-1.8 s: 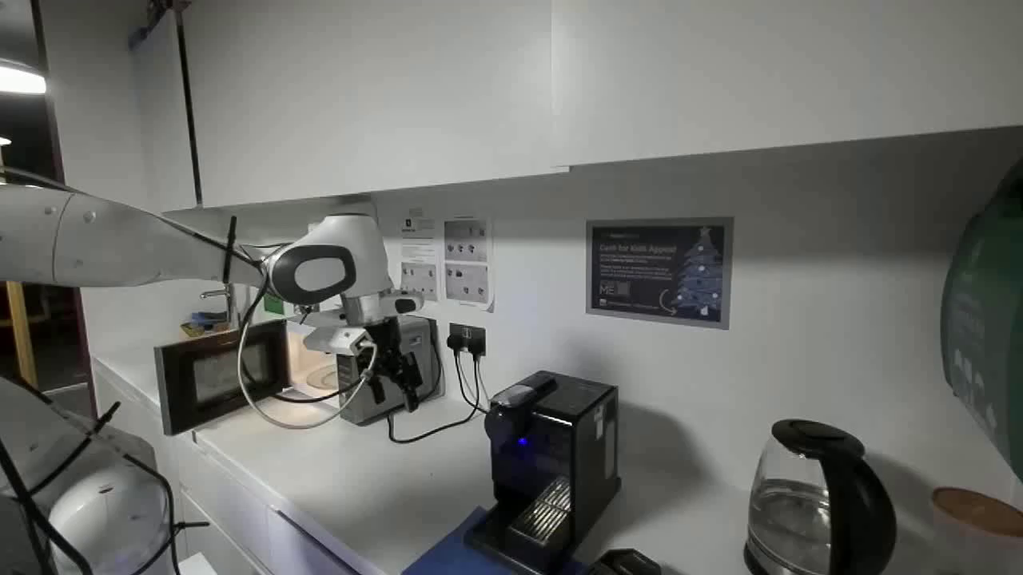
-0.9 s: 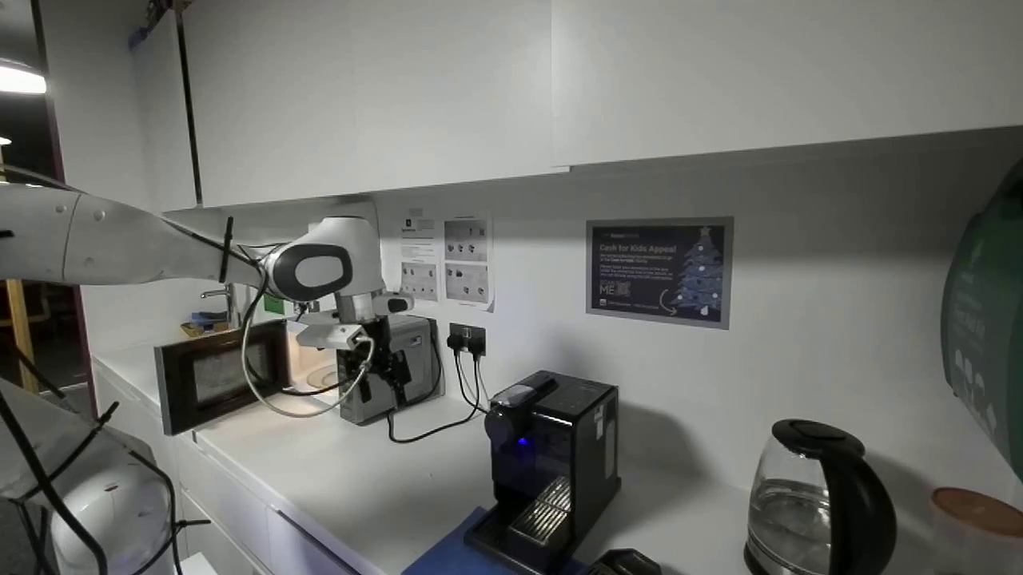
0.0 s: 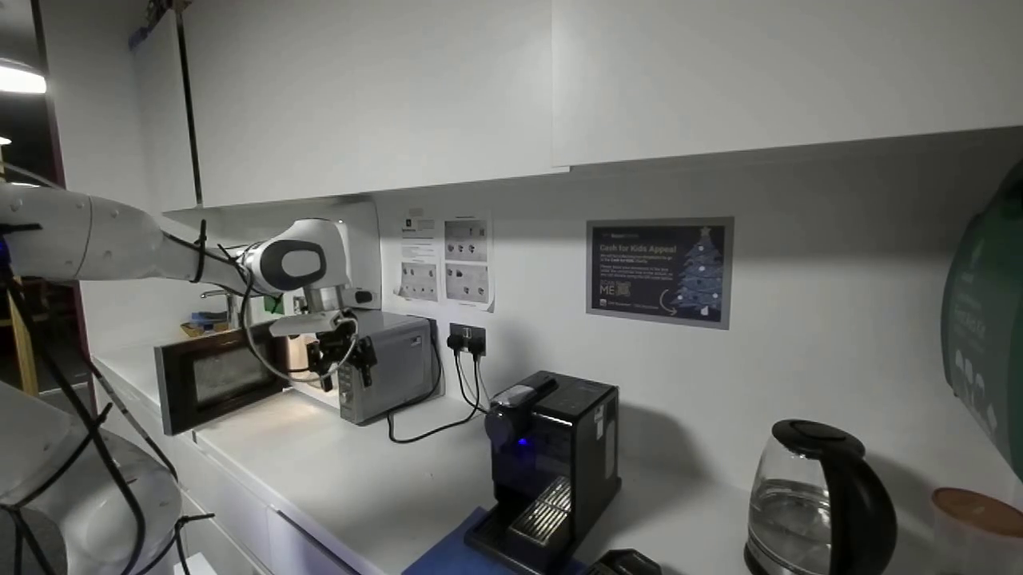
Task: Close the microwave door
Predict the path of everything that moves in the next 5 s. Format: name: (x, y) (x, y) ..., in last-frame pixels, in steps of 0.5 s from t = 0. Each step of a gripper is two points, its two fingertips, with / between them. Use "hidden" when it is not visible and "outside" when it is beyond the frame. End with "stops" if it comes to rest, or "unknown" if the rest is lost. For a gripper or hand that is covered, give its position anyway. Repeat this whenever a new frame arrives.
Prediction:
gripper: (368, 388)/(332, 391) (354, 384)/(322, 388) (353, 385)/(325, 386) (351, 387)/(324, 386) (338, 382)/(311, 380) (331, 358)/(303, 357) (325, 342)/(297, 342) (306, 337)/(277, 336) (304, 338)/(273, 336) stops

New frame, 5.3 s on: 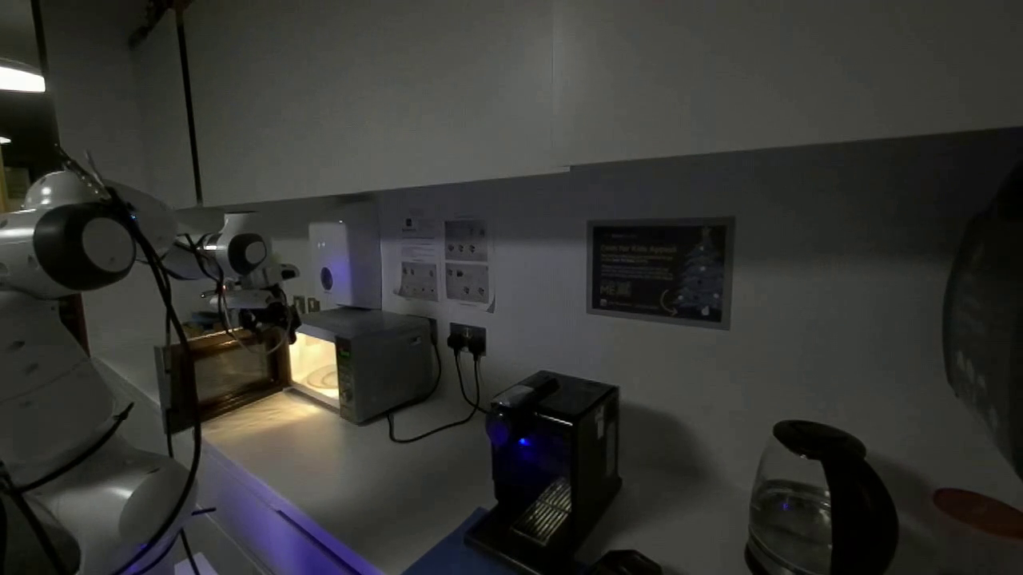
gripper: (293, 343)/(263, 344) (285, 336)/(254, 336) (276, 332)/(246, 329) (262, 327)/(231, 324) (245, 327)/(214, 322) (244, 328)/(212, 322) (246, 327)/(213, 322) (247, 325)/(213, 324) (248, 320)/(214, 322) (245, 321)/(213, 326) (240, 327)/(210, 333)

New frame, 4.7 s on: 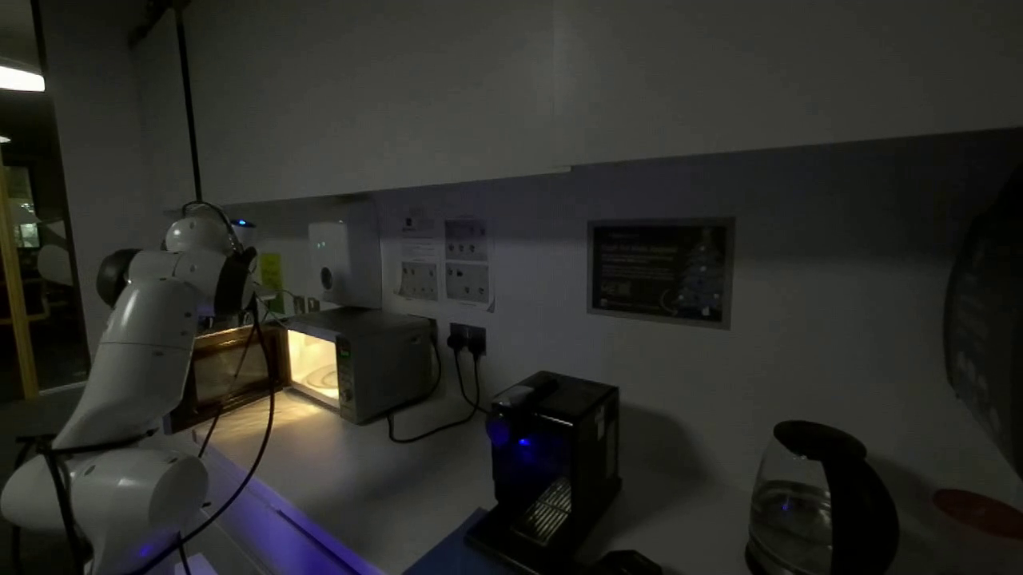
black microwave door: (224, 374) (226, 374) (228, 375) (232, 376) (237, 376) (243, 377) (249, 378) (256, 378) stops
gripper: (242, 324)/(212, 330) (238, 332)/(208, 337) (229, 337)/(200, 340) (230, 337)/(200, 339) (238, 331)/(205, 332) (242, 330)/(208, 330) (244, 335)/(210, 334) (247, 338)/(213, 337) stops

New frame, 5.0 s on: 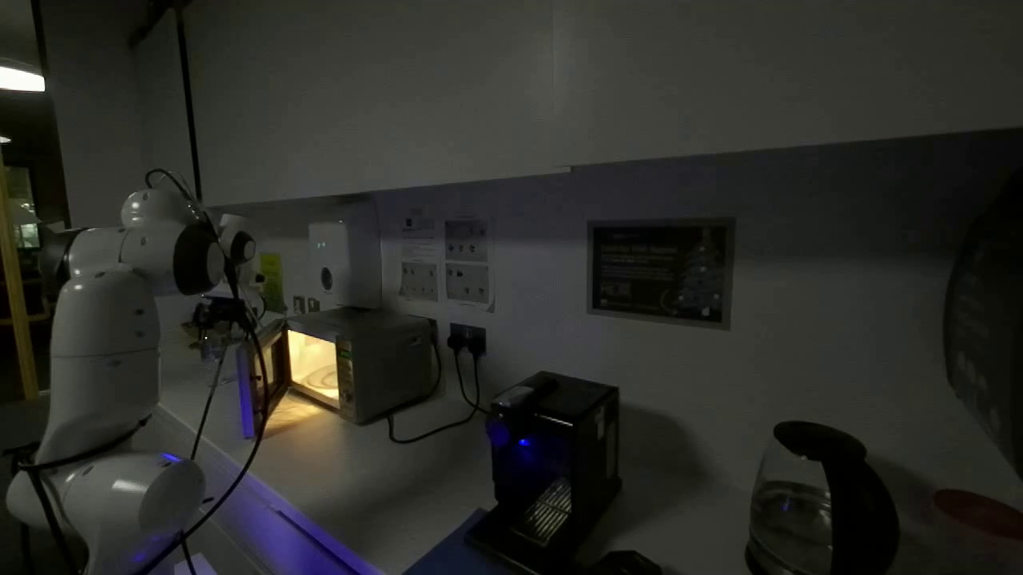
black microwave door: (264, 379) (273, 377) (281, 376) (288, 375) (294, 373) (299, 371) (302, 371) stops
gripper: (244, 345)/(207, 343) (253, 352)/(215, 354) (264, 356)/(227, 360) (277, 356)/(243, 362) (290, 355)/(263, 358) (302, 352)/(283, 355) (310, 349)/(294, 352) (317, 350)/(303, 351) (328, 350)/(315, 351) (327, 349)/(313, 350) (320, 345)/(305, 343)

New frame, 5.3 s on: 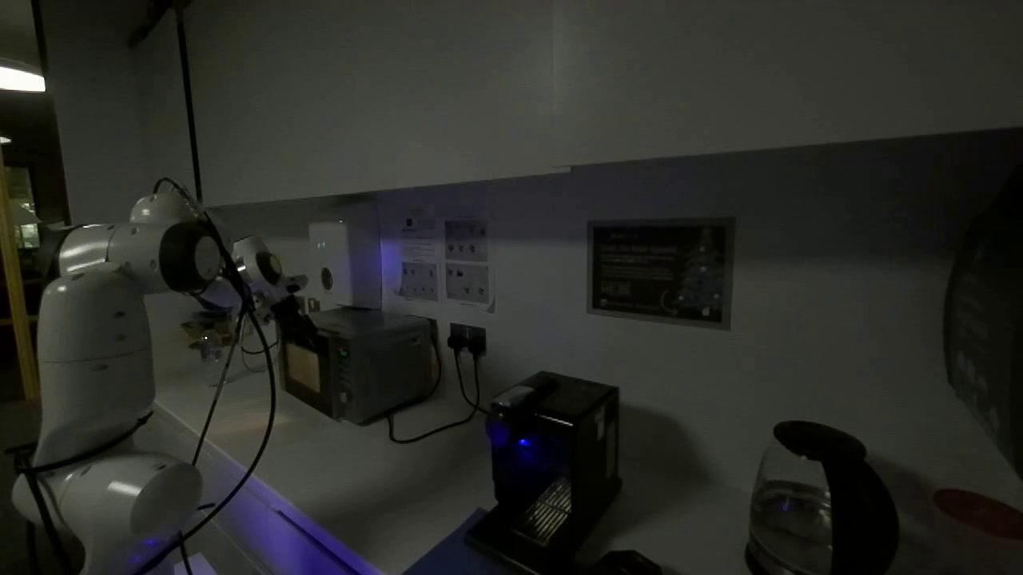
gripper: (318, 346)/(302, 345) (318, 347)/(298, 348) (320, 348)/(300, 350) (329, 347)/(309, 350) (332, 344)/(312, 349) (332, 343)/(313, 350) (334, 339)/(315, 348) (334, 338)/(315, 348) (340, 337)/(322, 348) stops

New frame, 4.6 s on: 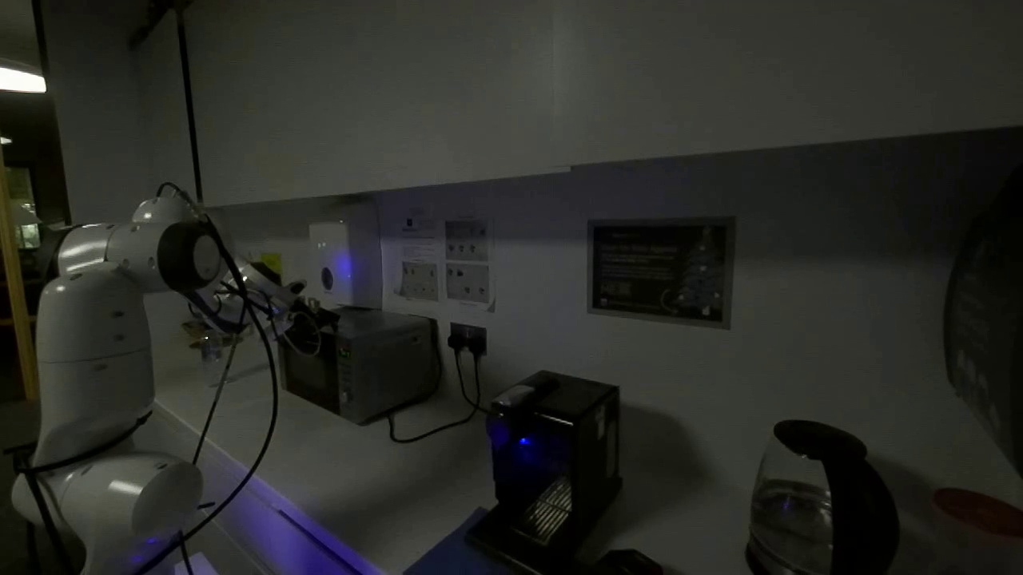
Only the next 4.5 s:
gripper: (344, 336)/(327, 348) (345, 336)/(327, 349) (336, 333)/(315, 343) (304, 339)/(277, 342) (275, 341)/(244, 341) (261, 337)/(228, 338) (249, 334)/(215, 335) (243, 330)/(206, 333) stops

